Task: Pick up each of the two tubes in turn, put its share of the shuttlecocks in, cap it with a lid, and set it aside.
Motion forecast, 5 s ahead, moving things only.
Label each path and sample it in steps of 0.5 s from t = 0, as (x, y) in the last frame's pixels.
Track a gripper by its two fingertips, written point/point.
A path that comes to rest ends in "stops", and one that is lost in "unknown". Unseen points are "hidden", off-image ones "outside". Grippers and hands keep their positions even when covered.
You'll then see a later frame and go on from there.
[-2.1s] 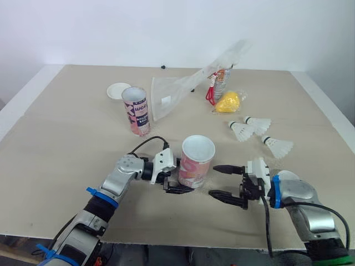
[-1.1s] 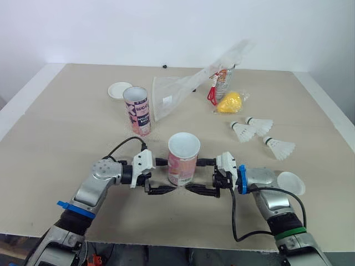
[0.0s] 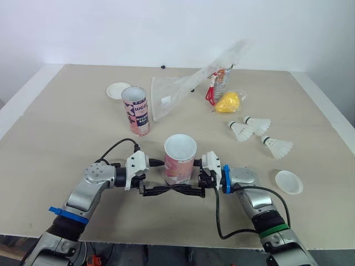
pink capped tube: (180, 161) (179, 160) (179, 160) (238, 158) (297, 157) (344, 156) (341, 160) (340, 165) (340, 167) stops
left gripper: (166, 163)/(171, 188) (165, 164)/(171, 190) (160, 163)/(166, 188) (171, 166)/(175, 193) (181, 169)/(184, 197) (189, 171)/(191, 200) (189, 169)/(192, 198) (186, 165)/(191, 193) (173, 154)/(182, 177) (159, 144)/(173, 161) (129, 139)/(151, 145)
right gripper: (177, 162)/(171, 187) (172, 162)/(165, 186) (170, 162)/(165, 183) (228, 159)/(218, 175) (285, 156)/(271, 168) (332, 154)/(313, 162) (327, 159)/(307, 167) (325, 166)/(304, 174) (276, 152)/(262, 167) (227, 138)/(219, 160) (211, 133)/(204, 154)

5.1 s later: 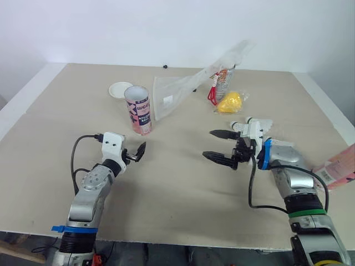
pink and navy nylon ball tube: (138, 111) (138, 111) (138, 111) (138, 111) (138, 110) (138, 109) (141, 110) (167, 128) (185, 141) (196, 149) (195, 150)
left gripper: (122, 138)/(146, 141) (125, 130)/(147, 133) (129, 126)/(150, 129) (130, 121)/(152, 124) (130, 119)/(152, 123) (130, 119)/(152, 123) (133, 119)/(154, 124) (160, 133)/(171, 147) (176, 145)/(180, 162) (184, 153)/(185, 172) (183, 153)/(184, 172)
right gripper: (209, 132)/(202, 153) (206, 131)/(199, 152) (208, 132)/(201, 153) (209, 132)/(201, 153) (209, 133)/(201, 154) (209, 134)/(201, 154) (211, 134)/(202, 154) (226, 135)/(213, 155) (239, 138)/(221, 155) (248, 139)/(228, 152) (248, 132)/(228, 139)

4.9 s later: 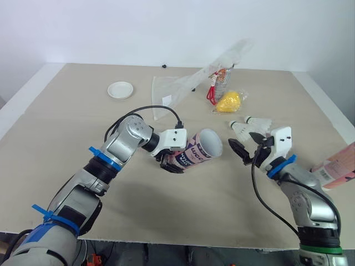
white shuttlecock: (242, 131) (242, 131) (242, 131) (237, 128) (233, 125) (229, 122) (210, 135) (199, 143) stops
right gripper: (249, 132)/(229, 139) (245, 132)/(225, 137) (238, 126)/(218, 132) (231, 128)/(218, 133) (225, 129)/(217, 134) (219, 131)/(217, 135) (220, 113)/(217, 138) (254, 115)/(242, 141) (300, 141)/(275, 147) (291, 152)/(267, 154) (285, 148)/(261, 149)

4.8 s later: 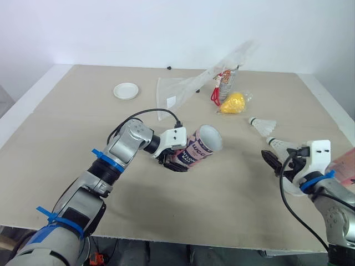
white shuttlecock: (278, 147) (281, 148) (281, 146) (275, 122) (242, 122) (221, 128) (212, 135) (203, 141) stops
right gripper: (286, 149)/(261, 150) (284, 146)/(261, 148) (275, 143)/(265, 144) (266, 125)/(262, 127) (236, 128)/(234, 131) (217, 135)/(215, 140) (238, 118)/(227, 129) (265, 95)/(244, 114) (262, 108)/(241, 120) (258, 121)/(238, 125) (255, 120)/(242, 123)

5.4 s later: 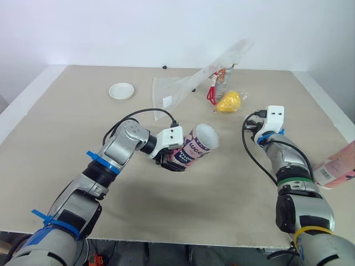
pink and navy nylon ball tube: (194, 146) (194, 145) (197, 146) (198, 147) (199, 147) (198, 147) (197, 147) (197, 147) (200, 148) (203, 151) (207, 156)
white shuttlecock: (260, 121) (264, 90) (230, 115) (216, 133) (206, 140) hidden hidden hidden (205, 142) (206, 143) (209, 148)
left gripper: (183, 151)/(186, 170) (183, 151)/(186, 170) (186, 152)/(189, 171) (186, 152)/(190, 171) (186, 152)/(190, 171) (186, 152)/(190, 171) (186, 151)/(190, 170) (187, 151)/(190, 170) (192, 152)/(195, 172) (204, 155)/(207, 175) (209, 159)/(212, 181)
right gripper: (250, 120)/(246, 122) (250, 93)/(247, 95) (223, 125)/(221, 128) (220, 131)/(217, 145) (234, 101)/(234, 125) (217, 120)/(217, 135) (199, 139)/(200, 145) (200, 141)/(201, 144) (223, 139)/(224, 141) (259, 147)/(259, 150) (277, 153)/(276, 165)

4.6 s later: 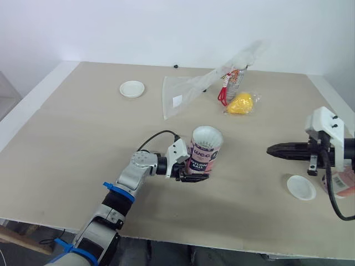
pink and navy nylon ball tube: (204, 152) (208, 157) (211, 163) (211, 163) (210, 162) (210, 161) (210, 160) (212, 160) stops
white shuttlecock: (206, 144) (210, 149) (214, 154) (214, 154) (213, 153) (213, 152) (214, 151) (215, 151) hidden hidden hidden
white round plastic lid: (292, 183) (292, 183) (292, 183) (293, 184) (296, 185) (292, 186) (278, 181) (254, 152) (234, 141) (220, 148) (220, 147)
left gripper: (206, 155)/(210, 176) (209, 160)/(212, 183) (212, 166)/(215, 189) (212, 165)/(215, 188) (211, 164)/(214, 187) (210, 163)/(213, 186) (210, 162)/(213, 185) (211, 163)/(214, 186) stops
right gripper: (267, 149)/(266, 152) (279, 154)/(279, 168) (292, 159)/(291, 184) (285, 161)/(286, 185) (282, 162)/(283, 185) (283, 172)/(283, 181) (272, 168)/(272, 171) (248, 136)/(248, 140) (225, 125)/(225, 129) (210, 133)/(211, 139) (210, 123)/(213, 137)

